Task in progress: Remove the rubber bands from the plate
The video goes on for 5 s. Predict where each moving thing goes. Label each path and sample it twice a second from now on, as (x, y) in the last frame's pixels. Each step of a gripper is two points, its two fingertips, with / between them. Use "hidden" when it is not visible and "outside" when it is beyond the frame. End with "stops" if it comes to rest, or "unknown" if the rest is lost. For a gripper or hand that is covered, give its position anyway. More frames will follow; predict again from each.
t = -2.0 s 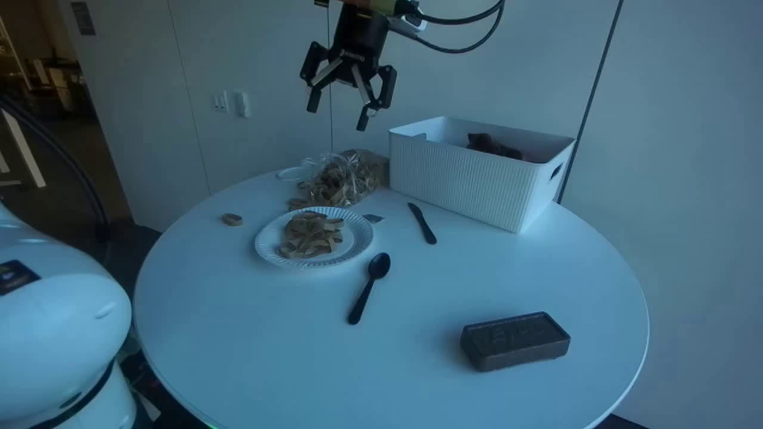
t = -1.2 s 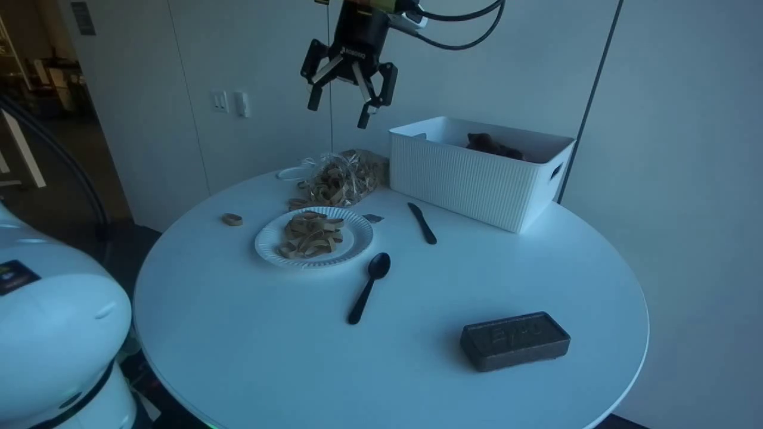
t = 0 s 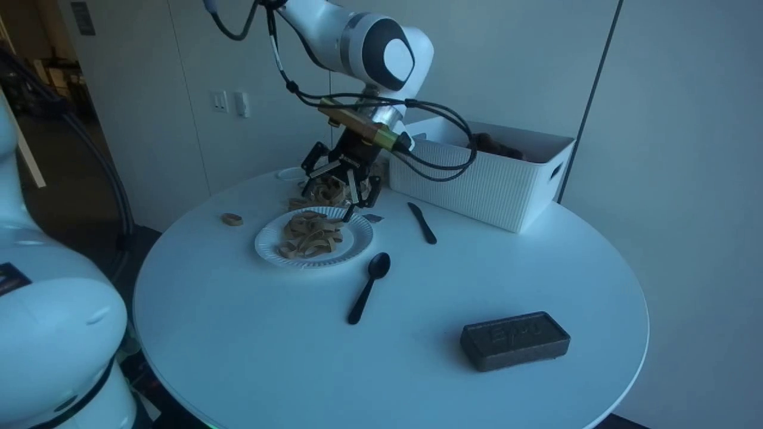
white paper plate: (315, 237) (318, 235) (334, 226) (353, 224) (349, 230) stops
bunch of tan rubber bands: (311, 236) (315, 234) (336, 226) (346, 223) (345, 228) (338, 215) (331, 202) (326, 191) stops
bunch of tan rubber bands: (303, 226) (307, 225) (328, 219) (341, 216) stops
bunch of tan rubber bands: (303, 244) (307, 242) (327, 234) (341, 233) (337, 238) stops
bunch of tan rubber bands: (323, 223) (327, 222) (345, 217) (355, 212) stops
tan rubber band: (288, 250) (293, 248) (315, 240) (332, 238) (328, 243) stops
tan rubber band: (310, 250) (314, 248) (334, 238) (350, 236) (346, 243) stops
gripper: (345, 222)/(307, 200) (330, 247)/(291, 225) (353, 245)/(314, 234) (355, 241)/(336, 238) (344, 246)/(344, 246) (345, 222)/(345, 222) (323, 205)/(323, 205) (326, 188)/(326, 188) (329, 179)/(329, 179) (323, 182)/(317, 184) (336, 170)/(308, 174)

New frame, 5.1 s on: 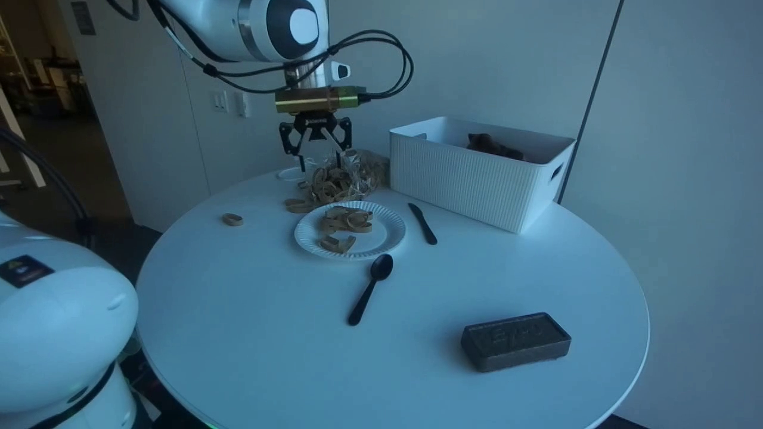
bunch of tan rubber bands: (340, 222) (340, 222) (340, 222) (340, 222) (339, 222) (339, 222) (339, 222) (340, 223) (341, 224) (340, 209) (328, 191)
gripper: (338, 167)/(306, 171) (351, 180)/(307, 178) (363, 201)/(324, 198) (386, 208)/(348, 205) (371, 218)/(333, 213) (361, 225)/(324, 218) (362, 227)/(321, 221) (356, 229)/(327, 224) (346, 227)/(341, 226) (351, 208)/(346, 208) (331, 184)/(327, 184)

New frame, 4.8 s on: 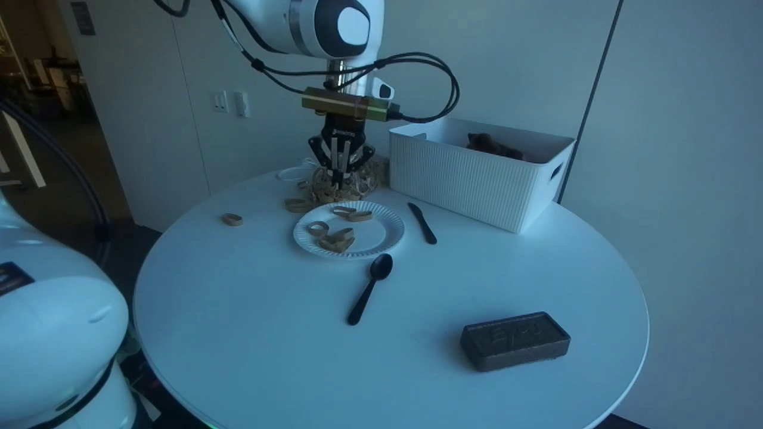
bunch of tan rubber bands: (334, 191) (318, 191) (319, 191) (321, 191) (320, 191) (305, 200) stops
gripper: (340, 189)/(336, 188) (320, 188)/(315, 187) (332, 184)/(326, 185) (344, 185)/(320, 188) (342, 180)/(312, 183) (335, 176)/(296, 177) (319, 186)/(302, 186) (332, 190)/(301, 189) (331, 211)/(288, 203) (342, 229)/(303, 221) (353, 232)/(317, 224)

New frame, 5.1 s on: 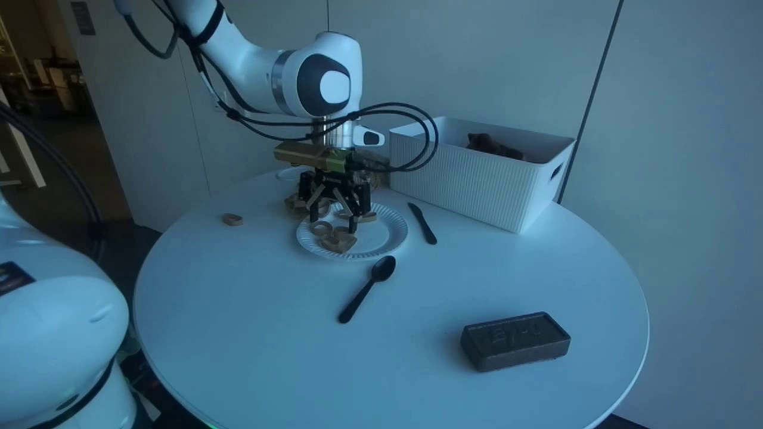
bunch of tan rubber bands: (334, 235) (333, 235) (333, 235) (333, 235) (335, 236) (338, 234) (337, 226) (327, 209) (316, 193) stops
gripper: (352, 231)/(316, 223) (340, 232)/(319, 226) (343, 235)/(308, 224) (344, 238)/(308, 227) (349, 244)/(323, 235) (343, 237)/(338, 236) (347, 219)/(345, 219) (338, 201)/(336, 201) (319, 182)/(317, 182) (322, 182)/(307, 182) (339, 175)/(302, 173)

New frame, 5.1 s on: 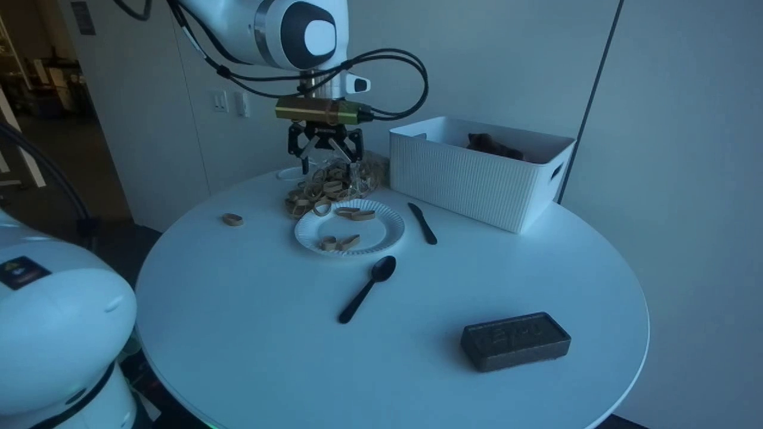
white paper plate: (349, 228) (349, 228) (349, 228) (349, 228) (349, 228) (352, 225) (359, 224) (365, 228) stops
bunch of tan rubber bands: (355, 213) (355, 213) (355, 213) (355, 213) (355, 214) (354, 214) (352, 210) (347, 200) (340, 194) (335, 196) (329, 197)
tan rubber band: (329, 243) (329, 243) (329, 243) (329, 243) (329, 243) (330, 239) (336, 237) (345, 243) stops
tan rubber band: (348, 242) (348, 242) (348, 242) (348, 242) (348, 242) (349, 239) (355, 236) (364, 242) stops
gripper: (347, 177)/(308, 174) (366, 195)/(327, 190) (368, 204)/(330, 200) (369, 208)/(332, 203) (369, 214)/(332, 208) (363, 218)/(337, 214) (352, 214)/(347, 213) (355, 200)/(349, 199) (340, 186)/(334, 186) (314, 185)/(308, 185) (333, 191)/(305, 188)

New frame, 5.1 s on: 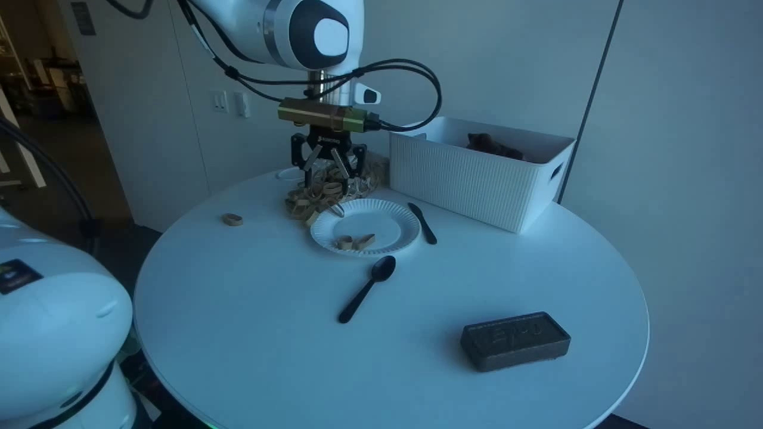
tan rubber band: (345, 243) (345, 243) (345, 243) (344, 243) (341, 242) (336, 260) (323, 263) (326, 263) (334, 262) stops
tan rubber band: (364, 242) (364, 242) (364, 242) (364, 242) (364, 242) (364, 242) (364, 242) (366, 241) (361, 241) (360, 239) (355, 229)
gripper: (344, 193)/(310, 188) (365, 209)/(330, 197) (362, 208)/(327, 195) (369, 225)/(331, 213) (392, 252)/(345, 247) (399, 243)/(353, 253) (399, 216)/(357, 232) (378, 242)/(343, 252) (369, 244)/(358, 248) (369, 243)/(361, 245) (372, 226)/(365, 228)

